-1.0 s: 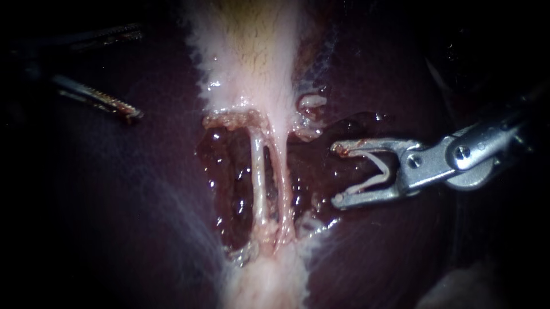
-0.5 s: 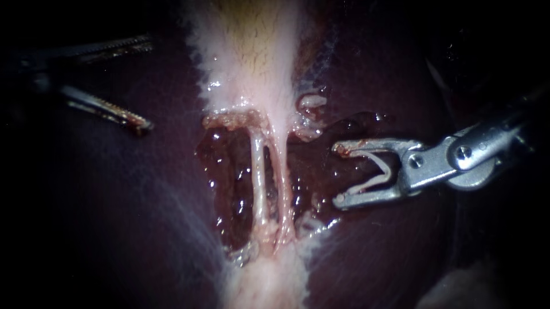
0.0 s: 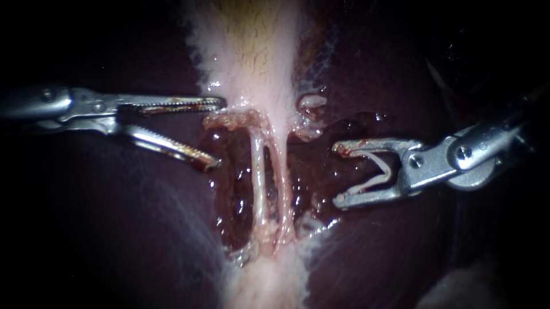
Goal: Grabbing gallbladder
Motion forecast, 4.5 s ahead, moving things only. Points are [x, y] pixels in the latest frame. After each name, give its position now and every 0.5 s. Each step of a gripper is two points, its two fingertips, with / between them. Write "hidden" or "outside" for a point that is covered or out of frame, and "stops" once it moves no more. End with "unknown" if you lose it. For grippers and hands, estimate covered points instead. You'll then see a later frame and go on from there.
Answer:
gallbladder: [249, 60] [250, 60] [250, 61] [250, 61] [250, 61] [250, 61] [251, 59] [246, 56] [239, 51] [235, 48]
left gripper: [224, 103]/[219, 164] [231, 105]/[226, 161] [237, 107]/[233, 158] [239, 106]/[233, 164] [237, 105]/[230, 163] [231, 105]/[225, 146] [229, 107]/[226, 124] [218, 99]/[216, 107] [201, 84]/[199, 93] [191, 75]/[188, 84]

